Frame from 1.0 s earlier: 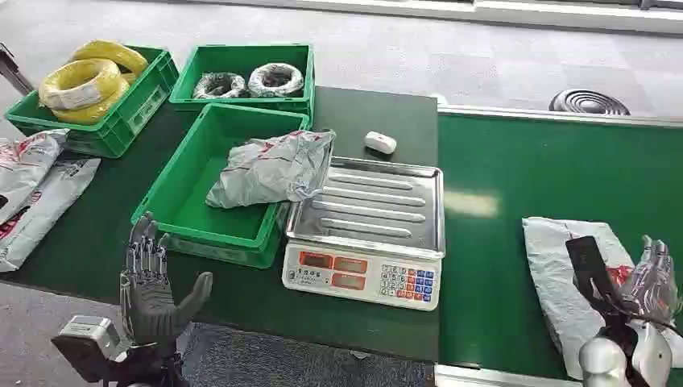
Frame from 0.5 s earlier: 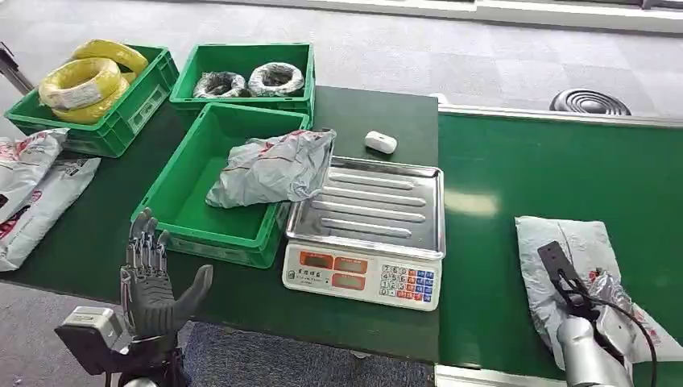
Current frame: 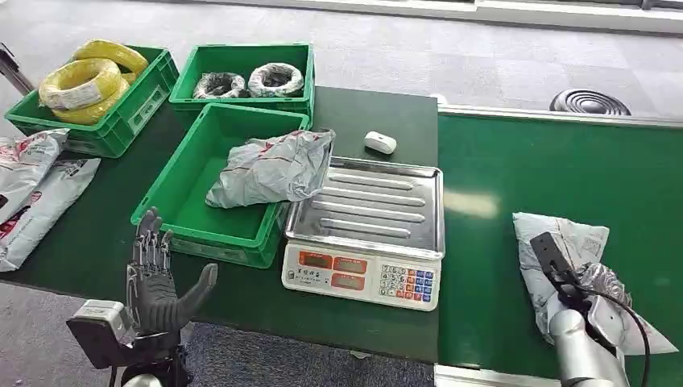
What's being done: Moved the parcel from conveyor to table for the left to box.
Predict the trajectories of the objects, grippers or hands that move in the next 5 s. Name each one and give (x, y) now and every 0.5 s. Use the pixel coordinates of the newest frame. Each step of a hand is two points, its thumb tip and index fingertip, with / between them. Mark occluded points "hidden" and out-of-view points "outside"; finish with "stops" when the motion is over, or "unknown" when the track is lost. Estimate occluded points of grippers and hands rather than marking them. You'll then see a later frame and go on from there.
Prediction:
grey plastic parcel with red print: (577, 281) (547, 189) (415, 188) (397, 212) (399, 213) (401, 215) (402, 216) (403, 217) (401, 224) stops
left robot hand: (212, 266)/(155, 208) (220, 253)/(162, 190) (232, 233)/(179, 167) (225, 230)/(170, 168) (266, 219)/(223, 150) (307, 208)/(276, 131) (358, 201)/(339, 122) (404, 222)/(391, 163) (420, 278)/(430, 213) (439, 261)/(415, 233) (433, 266)/(417, 236)
right robot hand: (571, 280)/(589, 268) (534, 212)/(573, 194) (430, 172)/(451, 144) (420, 164)/(437, 126) (474, 201)/(504, 158) (528, 238)/(571, 190) (555, 265)/(620, 219) (520, 254)/(622, 224) (521, 254)/(638, 228) stops

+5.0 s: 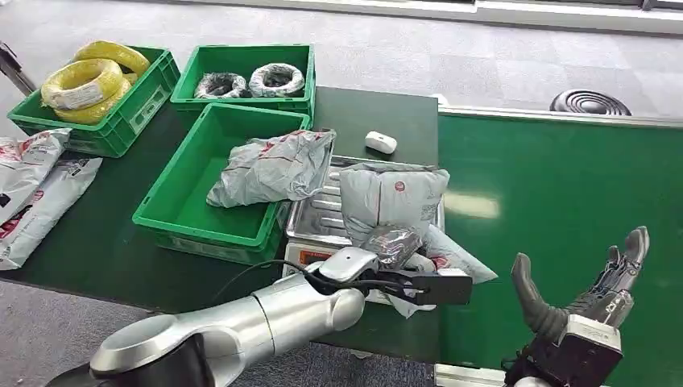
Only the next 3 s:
grey plastic parcel with red print: (402, 228) (391, 173) (379, 110) (244, 59) (239, 73) (209, 105) (205, 128)
white plastic parcel with black print: hidden hidden (681, 212) (681, 217) (681, 226) (681, 234) (681, 239)
left robot hand: (433, 266)/(417, 236) (390, 175)/(375, 136) (339, 70)/(326, 19) (227, 26)/(176, 9) (213, 62)/(181, 27) (207, 95)/(168, 73) (200, 115)/(163, 92)
right robot hand: (522, 254)/(639, 228) (520, 257)/(635, 231) (518, 261)/(630, 234) (516, 267)/(627, 241) (519, 266)/(630, 242) (508, 261)/(614, 234) (504, 258)/(606, 230)

